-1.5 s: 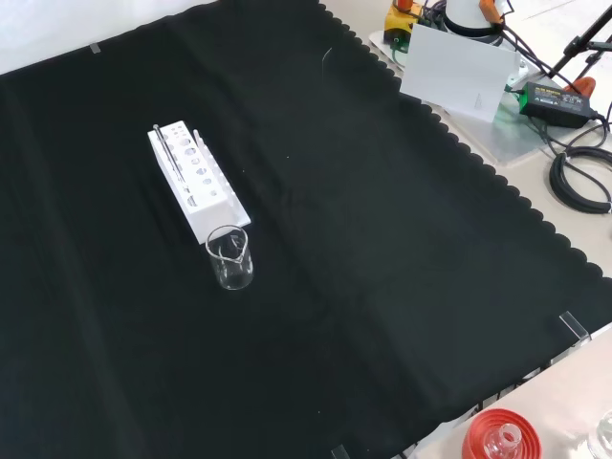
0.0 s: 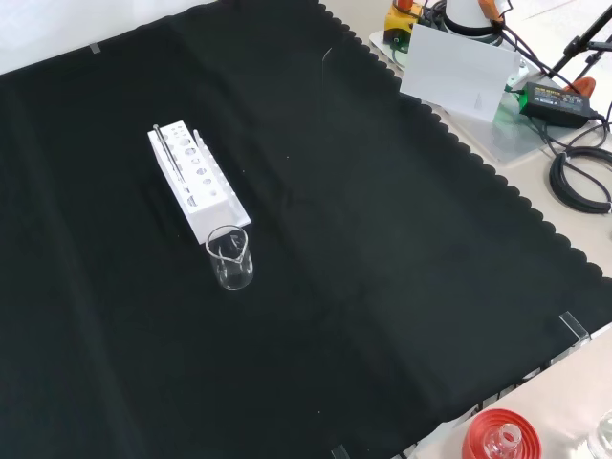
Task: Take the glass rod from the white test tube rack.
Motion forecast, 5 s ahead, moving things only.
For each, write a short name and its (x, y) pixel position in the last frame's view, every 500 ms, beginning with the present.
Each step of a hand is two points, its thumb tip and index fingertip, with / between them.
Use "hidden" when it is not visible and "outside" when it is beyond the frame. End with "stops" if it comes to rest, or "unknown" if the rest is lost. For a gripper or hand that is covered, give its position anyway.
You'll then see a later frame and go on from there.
white robot hand: outside outside outside outside outside outside (209, 40)/(161, 48) (194, 59)/(147, 68) (182, 93)/(136, 106) (179, 116)/(136, 133) (184, 127)/(141, 147)

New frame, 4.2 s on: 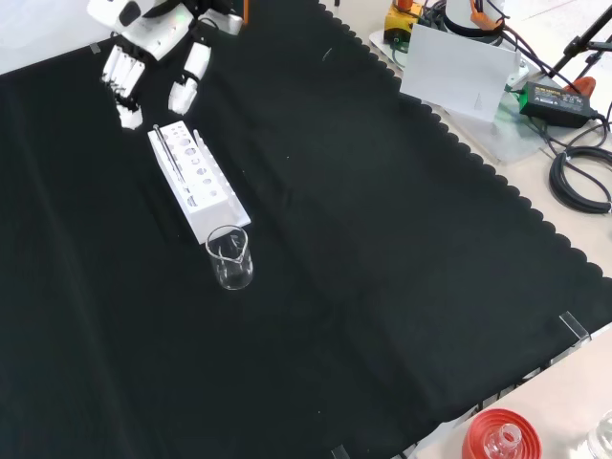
glass rod: (175, 165) (175, 165) (175, 165) (175, 165) (175, 165) (175, 165) (175, 165) (175, 165) (175, 165) (172, 151) (168, 134)
white robot hand: (177, 110)/(133, 125) (181, 121)/(138, 139) (183, 130)/(142, 150) (179, 131)/(138, 152) (177, 131)/(138, 152) (178, 135)/(144, 155) (172, 136)/(148, 154) (171, 140)/(152, 156) (171, 143)/(160, 153) (173, 124)/(162, 132) (175, 100)/(163, 107)

